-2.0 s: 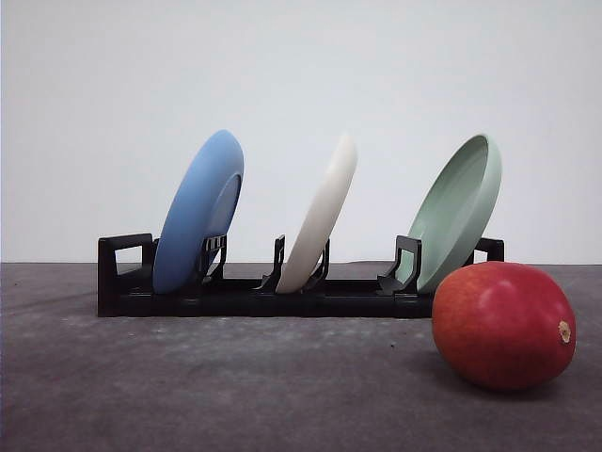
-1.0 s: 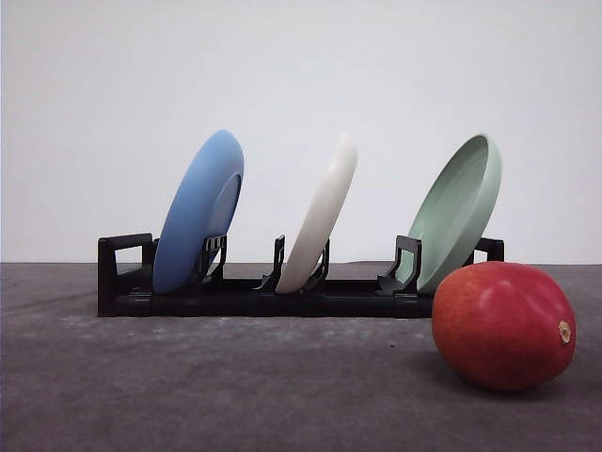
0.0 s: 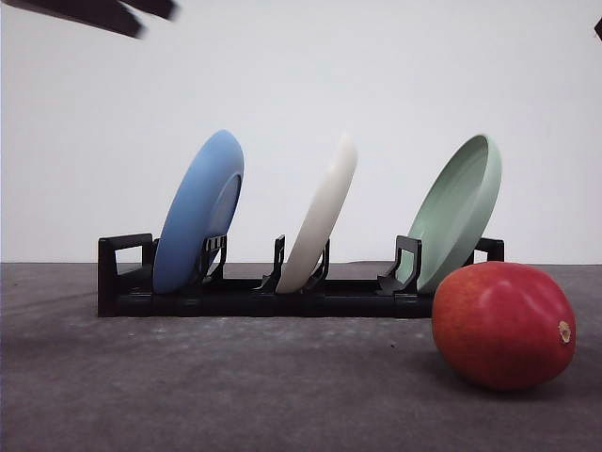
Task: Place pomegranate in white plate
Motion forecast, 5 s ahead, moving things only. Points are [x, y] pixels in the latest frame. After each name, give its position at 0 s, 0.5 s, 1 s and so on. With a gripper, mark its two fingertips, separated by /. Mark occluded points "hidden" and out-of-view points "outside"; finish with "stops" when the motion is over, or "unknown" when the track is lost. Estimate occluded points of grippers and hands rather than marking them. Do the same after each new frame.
white plate: [318, 215] [318, 215] [318, 215] [317, 213] [315, 178] [299, 129] [222, 124] [169, 189] [221, 273] [255, 335] [252, 356]
robot's left gripper: [151, 27]/[171, 14] [295, 117]/[327, 114] [337, 188]/[370, 192] [357, 193]/[358, 194] [351, 144]/[352, 144] [342, 43]/[343, 42] [262, 14]/[263, 13] [164, 179]/[165, 179] [237, 294]/[237, 296] [251, 366]/[243, 405] [250, 316]/[251, 379]

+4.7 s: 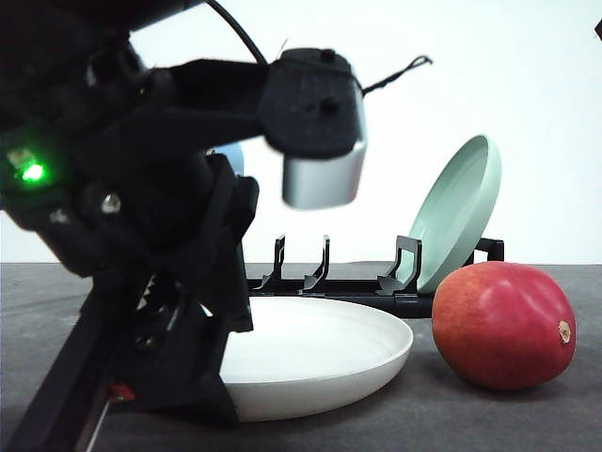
red pomegranate: [503, 325] [503, 325] [503, 325] [503, 325] [503, 325] [497, 310] [481, 273] [389, 241] [286, 293] [271, 302] [270, 307]
robot's left gripper: [256, 354]/[242, 420] [246, 261]/[267, 274] [113, 126]/[142, 107] outside/[24, 76] outside/[34, 79] stops
robot's right gripper: [600, 23]/outside [600, 22]/outside [596, 18]/outside [553, 49]/[595, 89] [461, 153]/[535, 188] [442, 297]/[522, 312] [458, 341]/[526, 351] [277, 210]/[333, 235] [210, 299]/[273, 311] [210, 306]/[277, 318] [199, 296]/[284, 311]

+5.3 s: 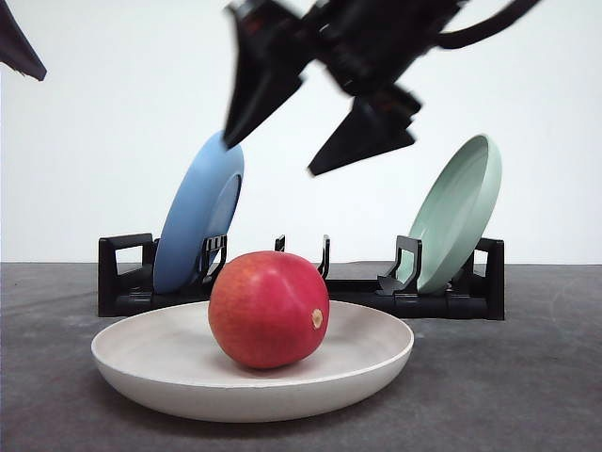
robot's left gripper: [1, 92]/[38, 78] outside/[37, 80] [7, 103]/[9, 102] [5, 105]/[8, 104] outside outside outside stops
robot's right gripper: [236, 141]/[295, 167] [442, 159]/[493, 185] [535, 198]/[538, 199] [527, 184]/[529, 185] [516, 162]/[518, 163] [514, 159]/[517, 160] [510, 147]/[512, 148] [533, 146]/[535, 147] outside outside outside

